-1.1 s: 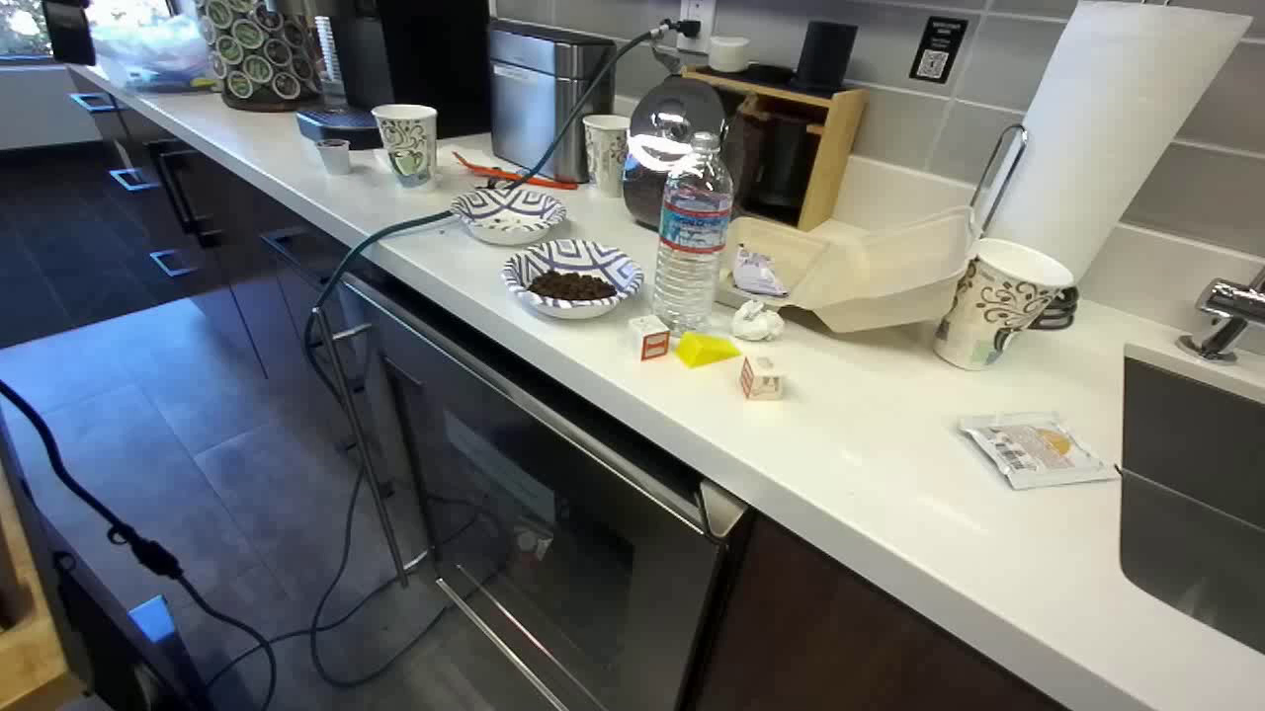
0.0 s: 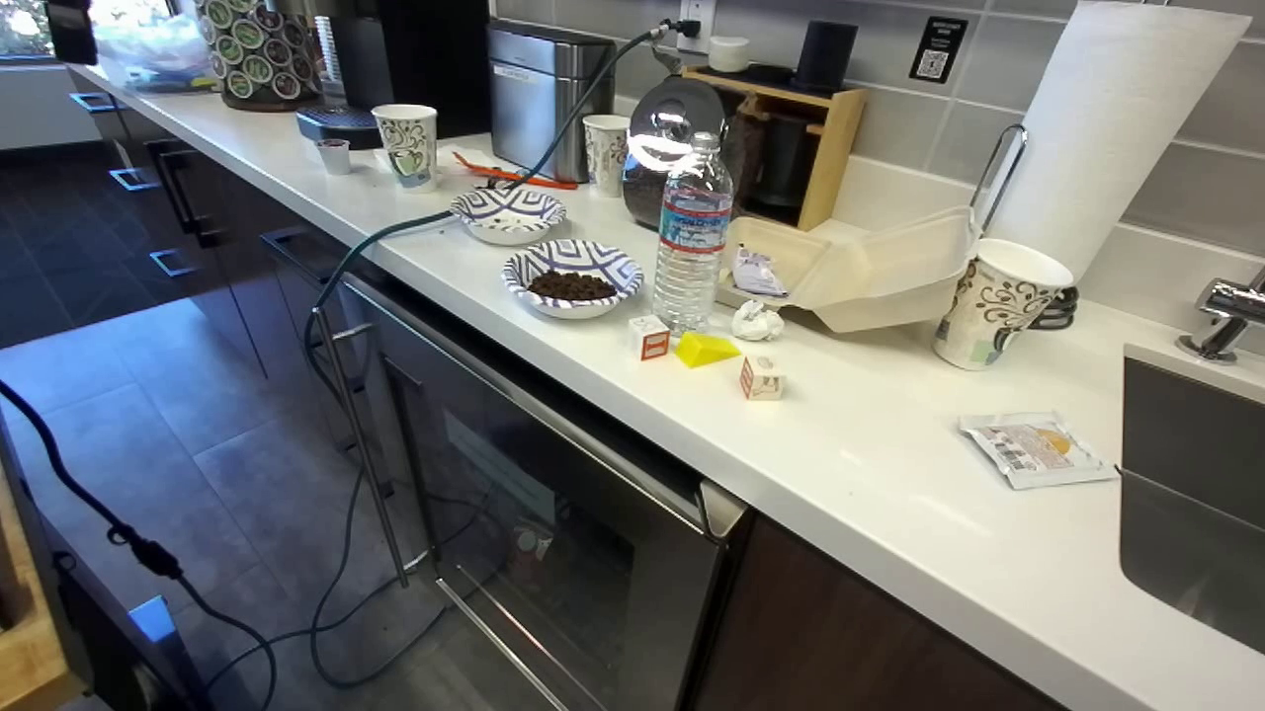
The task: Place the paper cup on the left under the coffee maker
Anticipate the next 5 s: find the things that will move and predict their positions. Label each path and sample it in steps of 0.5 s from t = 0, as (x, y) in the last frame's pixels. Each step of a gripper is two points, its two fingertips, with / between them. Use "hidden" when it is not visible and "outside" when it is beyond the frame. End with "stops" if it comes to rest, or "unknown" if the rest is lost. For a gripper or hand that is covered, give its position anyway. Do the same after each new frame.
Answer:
patterned paper cup: (407, 144) (407, 144) (407, 144) (407, 144) (407, 144) (407, 144) (405, 143) (386, 130) (329, 89) (272, 48) (277, 37)
black robot gripper: (75, 63)/(95, 47) (202, 36)/(232, 19) (293, 49)/(328, 30) (328, 71)/(369, 51) (356, 99)/(393, 78) (384, 131)/(409, 111) (393, 132)/(402, 118) (380, 115)/(386, 106) (322, 69)/(329, 61) (265, 23)/(272, 17) (271, 14)/(279, 8)

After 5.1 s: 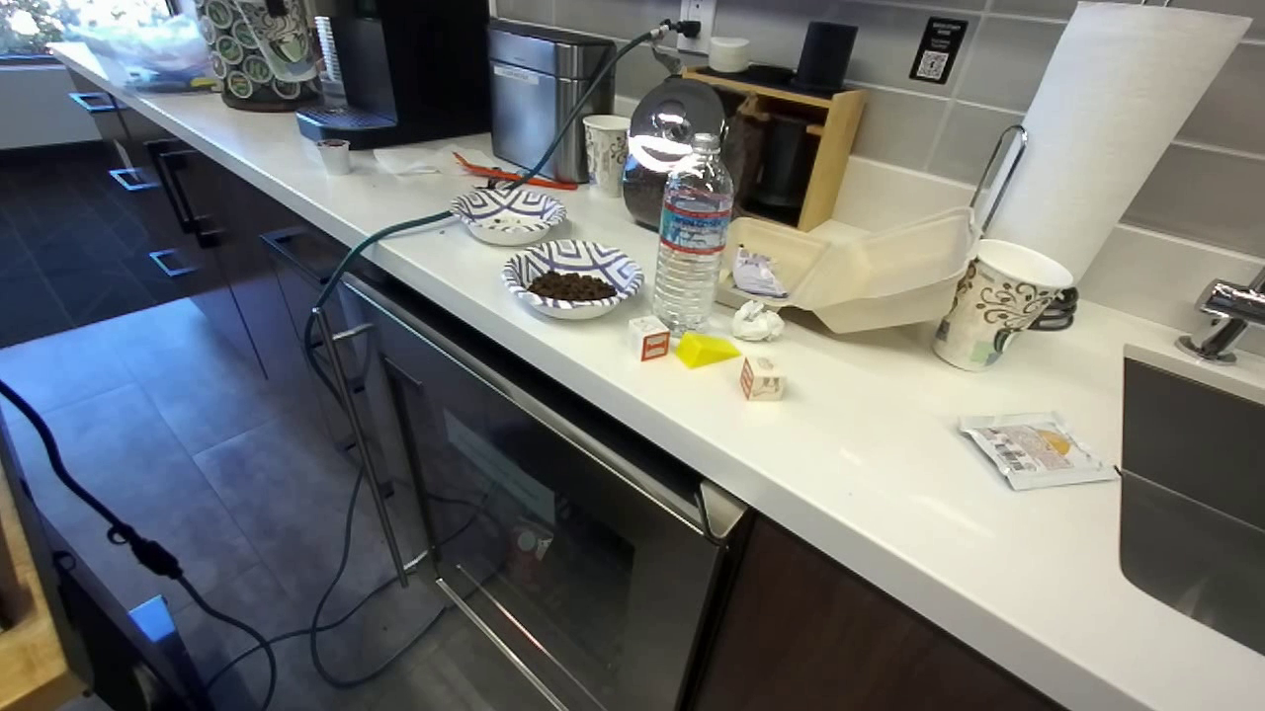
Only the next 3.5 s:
patterned paper cup: (283, 36) (311, 56) (321, 66) (323, 71) stops
black robot gripper: (277, 14)/(285, 8) (310, 43)/(316, 36) (319, 54)/(325, 46) (319, 58)/(329, 50) (318, 61)/(331, 54) (315, 64)/(335, 57) (296, 51)/(330, 38) (289, 33)/(325, 18)

